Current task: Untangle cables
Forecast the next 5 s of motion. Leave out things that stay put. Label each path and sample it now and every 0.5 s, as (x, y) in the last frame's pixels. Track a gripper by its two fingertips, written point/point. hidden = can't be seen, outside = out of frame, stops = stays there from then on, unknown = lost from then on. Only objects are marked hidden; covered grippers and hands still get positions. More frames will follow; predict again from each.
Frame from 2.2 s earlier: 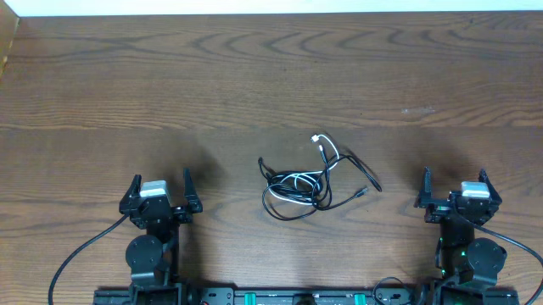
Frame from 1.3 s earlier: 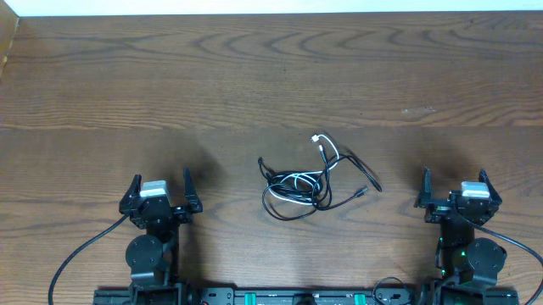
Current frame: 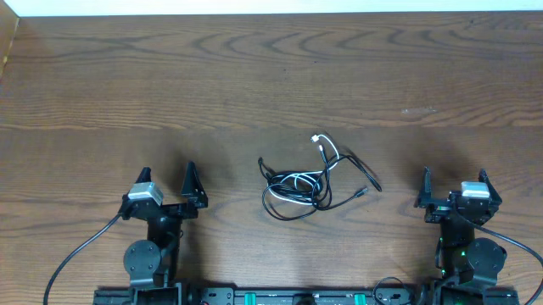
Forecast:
robot's left gripper: (149, 167)/(191, 164) (148, 156)/(190, 150) (148, 166)/(191, 155) (167, 166)/(207, 161) (181, 169)/(218, 166) (190, 186)/(217, 166) (188, 212)/(214, 184) (201, 205)/(215, 168) (235, 210)/(246, 171) (266, 212)/(285, 175) (276, 202)/(287, 182)

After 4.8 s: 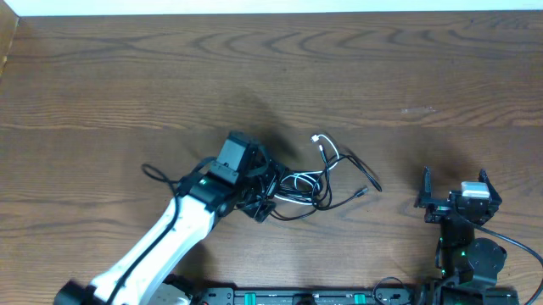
black cable: (311, 185) (314, 184) (318, 184) (320, 181) (319, 173) stops
white cable: (307, 176) (311, 175) (314, 173) (318, 170) (320, 163) (321, 163) (320, 163) (320, 163) (319, 163) (318, 164) (323, 165)
robot's left gripper: (276, 203)/(292, 173) (279, 196)/(279, 194) (278, 188)/(279, 187) (282, 173)/(283, 172) (281, 160)/(282, 159) (281, 160)/(283, 160) (281, 161)/(283, 160) (281, 162)/(282, 161) (281, 162)/(282, 161) (280, 161)/(282, 161) (285, 160)/(286, 159)
robot's right gripper: (427, 169)/(478, 171) (427, 169)/(478, 171) (427, 169)/(478, 171) (427, 169)/(478, 171) (427, 169)/(478, 171) (427, 169)/(478, 171) (428, 166)/(471, 174) (428, 163)/(452, 174) (385, 185)/(398, 182) (376, 201)/(376, 196) (379, 198)/(373, 200)

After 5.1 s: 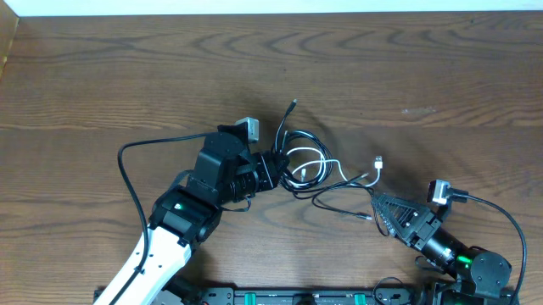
black cable: (321, 172) (327, 171) (333, 171) (343, 179) (349, 182) (351, 183) (352, 183) (343, 171) (332, 163) (352, 174) (362, 186)
white cable: (325, 165) (334, 166) (340, 167) (350, 177) (356, 179) (358, 179) (360, 180) (343, 167) (328, 153) (350, 165) (360, 177)
robot's left gripper: (286, 160)/(287, 160) (295, 159)/(296, 159) (308, 158)/(309, 158) (317, 166)/(318, 167) (325, 168)/(326, 169) (327, 168)/(329, 169) (329, 169)/(331, 170) (312, 153)/(314, 153) (299, 142)/(301, 143) (325, 154)/(327, 154) (337, 165)/(338, 165)
robot's right gripper: (379, 198)/(373, 199) (385, 190)/(377, 195) (376, 188)/(369, 198) (380, 181)/(371, 192) (383, 179)/(375, 189) (377, 181)/(370, 190) (382, 180)/(382, 180) (387, 174)/(387, 174) (382, 177)/(382, 177) (379, 179)/(377, 184) (382, 176)/(379, 183)

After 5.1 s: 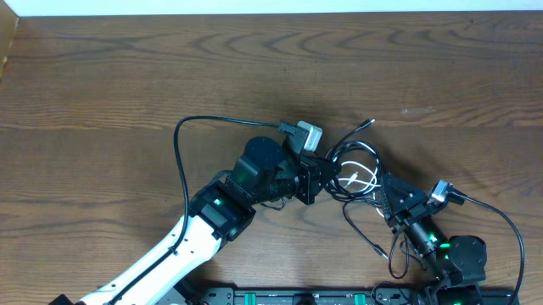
black cable: (365, 189) (357, 183) (329, 160) (322, 156) (326, 160) (324, 161) (321, 161) (318, 161) (321, 159) (332, 162) (334, 168)
white cable: (363, 180) (354, 174) (325, 149) (317, 144) (322, 150) (324, 151) (325, 149) (326, 147) (323, 144) (331, 148) (328, 168)
robot's left gripper: (339, 168)/(340, 169) (330, 155)/(332, 156) (289, 128)/(291, 128) (294, 132)/(296, 133) (301, 137)/(302, 137) (294, 136)/(295, 135) (304, 137)/(305, 136) (271, 148)/(273, 147) (281, 150)/(282, 149) (296, 160)/(297, 160) (297, 161)/(298, 160)
robot's right gripper: (382, 176)/(379, 182) (377, 183)/(377, 183) (382, 180)/(382, 180) (379, 166)/(379, 166) (373, 157)/(393, 153) (353, 166)/(371, 154) (342, 150)/(342, 150) (371, 121)/(371, 121) (357, 122)/(357, 122) (360, 87)/(360, 87) (360, 104)/(360, 104)

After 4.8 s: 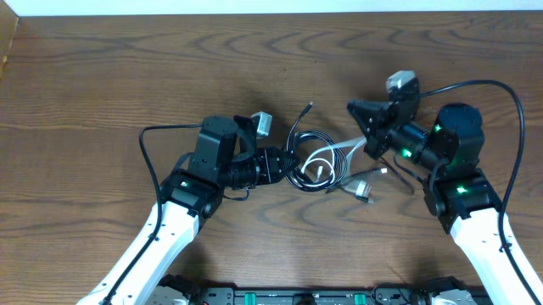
black cable: (333, 164) (335, 172) (331, 168) (334, 168) (334, 169) (330, 171) (339, 178) (345, 185) (342, 185) (334, 173) (331, 166)
white cable: (330, 162) (327, 175) (321, 168) (328, 166) (332, 163) (329, 156) (336, 160) (339, 169) (332, 171) (325, 158) (324, 150)
robot's left gripper: (297, 161)/(298, 161) (296, 159)/(298, 159) (292, 153)/(293, 153) (298, 154)/(299, 153) (305, 159)/(306, 158) (285, 153)/(287, 152) (300, 164)/(302, 164) (315, 178)/(316, 178) (310, 176)/(311, 175) (301, 154)/(302, 152) (304, 156)/(305, 154)
robot's right gripper: (348, 108)/(348, 108) (356, 120)/(360, 118) (351, 158)/(370, 153) (339, 167)/(359, 157) (346, 145)/(346, 145) (356, 126)/(356, 126) (356, 121)/(356, 121) (348, 119)/(349, 119) (333, 133)/(362, 126) (346, 156)/(361, 161) (336, 164)/(347, 169)

